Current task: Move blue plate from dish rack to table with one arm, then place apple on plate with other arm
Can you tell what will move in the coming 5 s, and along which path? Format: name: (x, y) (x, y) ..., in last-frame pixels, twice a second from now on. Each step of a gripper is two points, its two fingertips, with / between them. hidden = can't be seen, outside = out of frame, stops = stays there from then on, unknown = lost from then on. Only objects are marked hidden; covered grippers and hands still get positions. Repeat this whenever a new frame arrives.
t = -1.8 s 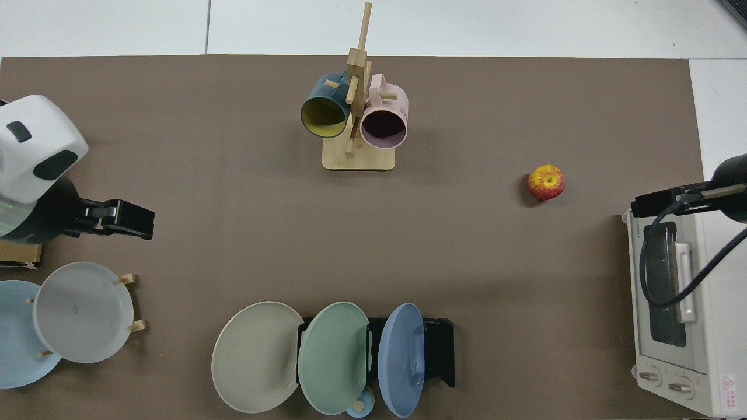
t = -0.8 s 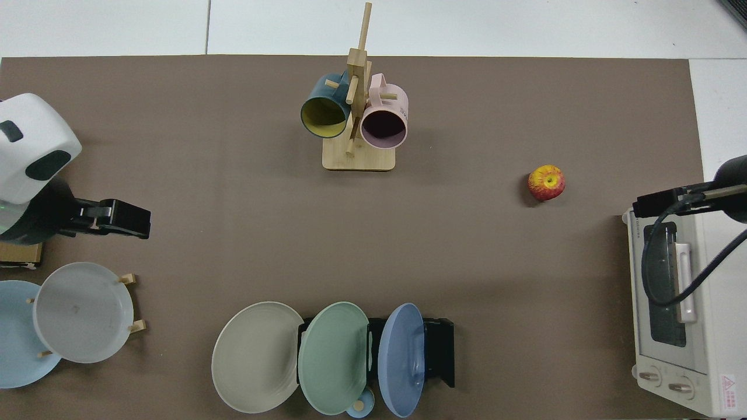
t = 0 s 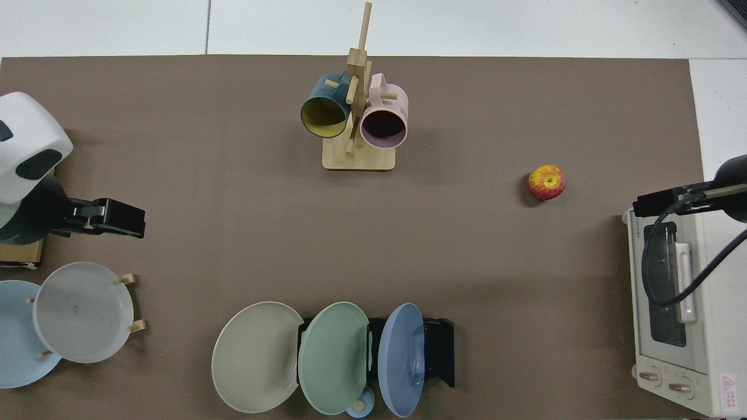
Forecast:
blue plate: (402, 359) (402, 359) (402, 359) (402, 359) (402, 359) (402, 359) (402, 359) (407, 359) (408, 359) (393, 340) (351, 270)
robot's left gripper: (140, 231)/(71, 231) (142, 234)/(73, 233) (165, 243)/(99, 241) (258, 283)/(200, 273) (354, 324)/(300, 313) (410, 355)/(359, 345) (426, 368)/(378, 360) (435, 376)/(398, 370) (415, 374)/(405, 373) (385, 351)/(382, 350) (330, 268)/(327, 268)

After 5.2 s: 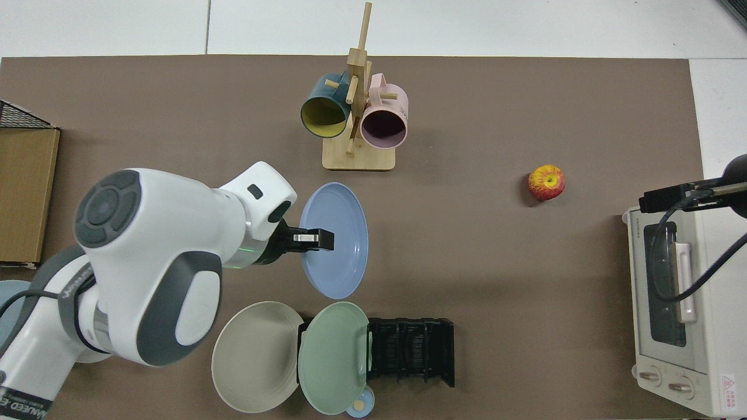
blue plate: (334, 240) (333, 226) (321, 229) (337, 233) (348, 229) (357, 232) (371, 232) stops
red-yellow apple: (546, 182) (546, 182) (546, 182) (546, 182) (546, 182) (545, 182) (544, 177) (541, 168) (468, 198) (394, 231) (376, 243)
robot's left gripper: (314, 247)/(311, 247) (308, 229)/(306, 229) (298, 232)/(296, 232) (311, 238)/(310, 238) (331, 231)/(321, 233) (338, 241)/(322, 242) (339, 240)/(322, 239) (321, 230)/(299, 226) (239, 207)/(210, 203) (178, 217)/(128, 210) (166, 222)/(101, 215)
robot's right gripper: (707, 199)/(646, 206) (705, 194)/(644, 201) (616, 195)/(568, 203) (578, 180)/(536, 189) (564, 176)/(527, 189) (565, 171)/(528, 185) (557, 169)/(531, 179) (555, 155)/(525, 164) (488, 186)/(454, 191) (407, 222)/(374, 227) (385, 233)/(355, 237)

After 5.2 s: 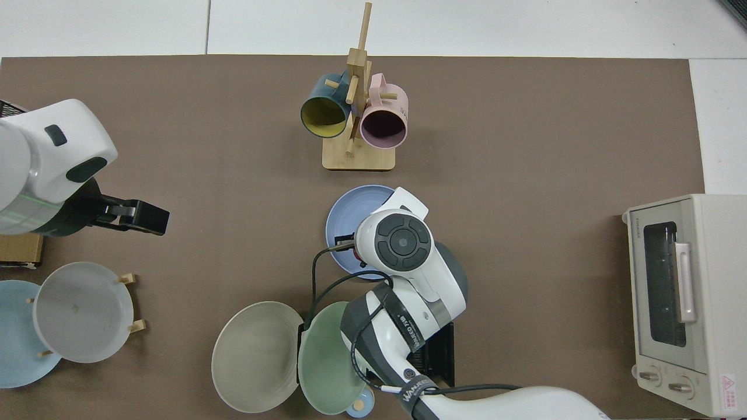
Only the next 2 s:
robot's right gripper: (383, 237)/(353, 241) (394, 235)/(354, 239) (460, 189)/(412, 190) (596, 196)/(542, 203) (669, 197)/(611, 207)

